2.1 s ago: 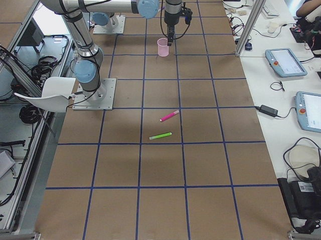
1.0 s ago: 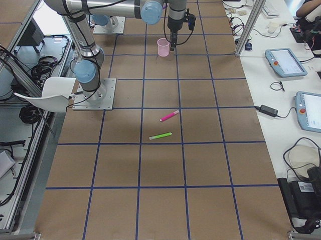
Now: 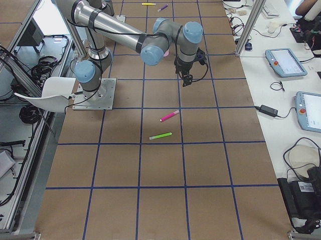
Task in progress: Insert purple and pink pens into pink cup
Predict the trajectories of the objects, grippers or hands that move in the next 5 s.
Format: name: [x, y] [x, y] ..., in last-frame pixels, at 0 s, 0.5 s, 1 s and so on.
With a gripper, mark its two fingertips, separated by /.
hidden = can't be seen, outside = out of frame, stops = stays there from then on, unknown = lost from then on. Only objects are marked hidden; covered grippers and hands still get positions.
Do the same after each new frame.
pink pen: [170, 116] [170, 116] [170, 116] [170, 116] [170, 116] [169, 116] [169, 116] [169, 116] [177, 105] [179, 84] [180, 63]
robot's left gripper: outside outside outside outside outside outside outside outside outside outside outside/[169, 0]
robot's right gripper: [178, 73]/[184, 85] [175, 94]/[184, 105] [170, 103]/[179, 114] [164, 110]/[172, 120] [164, 113]/[172, 122] [165, 115]/[170, 120] [164, 115]/[169, 120] [165, 118]/[166, 120] [173, 108]/[175, 109] [181, 81]/[183, 82] [180, 60]/[182, 61]

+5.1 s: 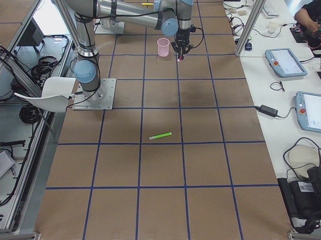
pink pen: [181, 57] [172, 47] [166, 40] [162, 40] [161, 40] [160, 41] [162, 44] [162, 48] stops
robot's left gripper: outside outside/[170, 3] [163, 3]/[169, 6] [162, 5]/[168, 8] [162, 6]/[167, 9] [163, 8]/[166, 9] [165, 8]/[167, 8] [167, 6]/[168, 6] [173, 2]/[175, 3] [179, 3]/[180, 4] [180, 10]/[182, 10]
robot's right gripper: [179, 56]/[182, 56] [172, 46]/[175, 46] [163, 42]/[165, 42] [160, 42]/[163, 42] [159, 41]/[161, 41] [159, 42]/[161, 42] [159, 41]/[164, 41] [162, 35]/[174, 35] [175, 39]/[183, 46] [181, 42]/[184, 51] [179, 41]/[180, 51]

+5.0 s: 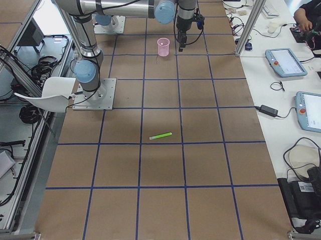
purple pen: hidden hidden hidden [165, 32] [165, 35] [165, 35] [165, 37] [164, 39] [162, 41] [163, 43] [164, 44]
robot's left gripper: [180, 10]/[182, 10] [177, 15]/[178, 16] [171, 21]/[172, 22] [168, 26]/[169, 27] [166, 30]/[168, 30] [167, 29]/[168, 30] [167, 30]/[168, 31] [166, 32]/[168, 33] [162, 31]/[170, 35] [163, 28]/[172, 32] [168, 18]/[176, 23]

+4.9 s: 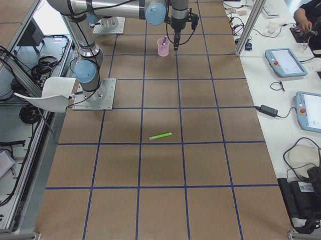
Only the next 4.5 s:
robot's left gripper: [166, 22]/[174, 27] [172, 4]/[179, 10] outside outside outside outside outside outside outside outside

